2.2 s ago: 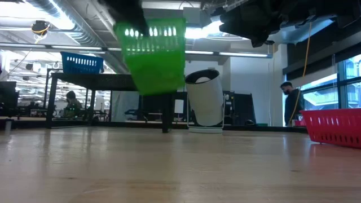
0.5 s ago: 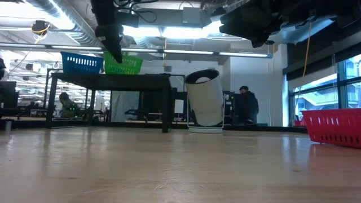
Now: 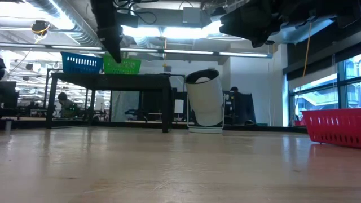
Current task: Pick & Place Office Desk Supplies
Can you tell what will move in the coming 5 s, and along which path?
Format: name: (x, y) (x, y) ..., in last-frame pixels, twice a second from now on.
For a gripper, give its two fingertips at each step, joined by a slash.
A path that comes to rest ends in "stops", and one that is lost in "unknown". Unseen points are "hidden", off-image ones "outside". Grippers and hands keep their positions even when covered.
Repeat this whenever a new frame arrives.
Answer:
red plastic basket: (340, 127) (340, 127) (340, 127) (340, 127) (340, 127) (340, 127) (335, 127) (244, 85) (189, 96) (165, 114) (163, 120)
robot's left gripper: (120, 62)/(120, 63) (120, 57)/(120, 59) (128, 49)/(127, 51) (127, 30)/(127, 27) (130, 22)/(128, 15) outside outside outside outside outside outside
robot's right gripper: (221, 21)/(220, 30) (221, 22)/(220, 30) (219, 14)/(219, 25) (258, 51)/(263, 59) (315, 92)/(322, 95) (328, 124)/(332, 120) (337, 126)/(337, 126) (245, 67)/(245, 68) (168, 92)/(169, 92) (161, 97)/(165, 98) (218, 44)/(211, 49)

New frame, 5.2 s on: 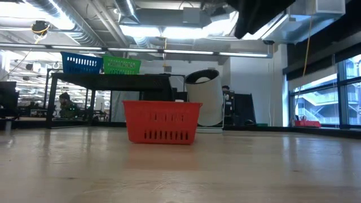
red plastic basket: (162, 122) (162, 122) (162, 122) (162, 122) (162, 122) (162, 122) (162, 122) (166, 114) (189, 74) (197, 38) (181, 41)
robot's left gripper: outside outside outside (152, 26)/(151, 16) (179, 83)/(173, 80) (167, 111)/(163, 111) (166, 113)/(162, 112) (161, 113)/(161, 113) (180, 61)/(180, 61) (196, 16)/(196, 16) (192, 14)/(192, 14)
robot's right gripper: (246, 34)/(235, 39) (274, 43)/(265, 50) (283, 42)/(272, 50) (273, 55)/(267, 62) stops

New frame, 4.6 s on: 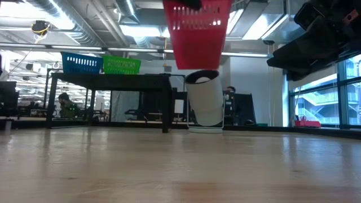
red plastic basket: (197, 30) (177, 43) (164, 59) (162, 62) (164, 70) (161, 70) stops
robot's left gripper: (200, 8)/(200, 8) (184, 27)/(184, 27) (170, 48)/(170, 48) (166, 58)/(166, 58) (163, 65)/(163, 65) (160, 66)/(160, 66) (159, 61)/(160, 62) (152, 40)/(152, 41) (128, 2)/outside outside outside

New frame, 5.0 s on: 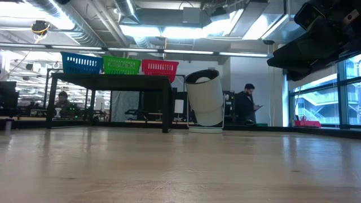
robot's left gripper: outside outside (106, 44)/(106, 39) (107, 64)/(107, 60) (100, 82)/(100, 79) (97, 86)/(98, 84) (97, 86)/(98, 84) (97, 87)/(98, 83) (97, 87)/(97, 84) stops
robot's right gripper: (274, 55)/(268, 62) (273, 55)/(268, 63) (273, 55)/(267, 63) (273, 55)/(268, 63) (273, 55)/(268, 63) (273, 55)/(267, 63) (254, 65)/(252, 71) (251, 67)/(250, 72) (257, 32)/(255, 40) (271, 2)/(268, 13) (281, 3)/(277, 14)

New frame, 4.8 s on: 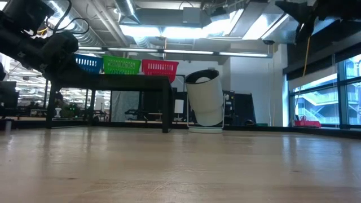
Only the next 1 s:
robot's right gripper: outside/(275, 3) (281, 36)/(277, 45) (284, 46)/(280, 54)

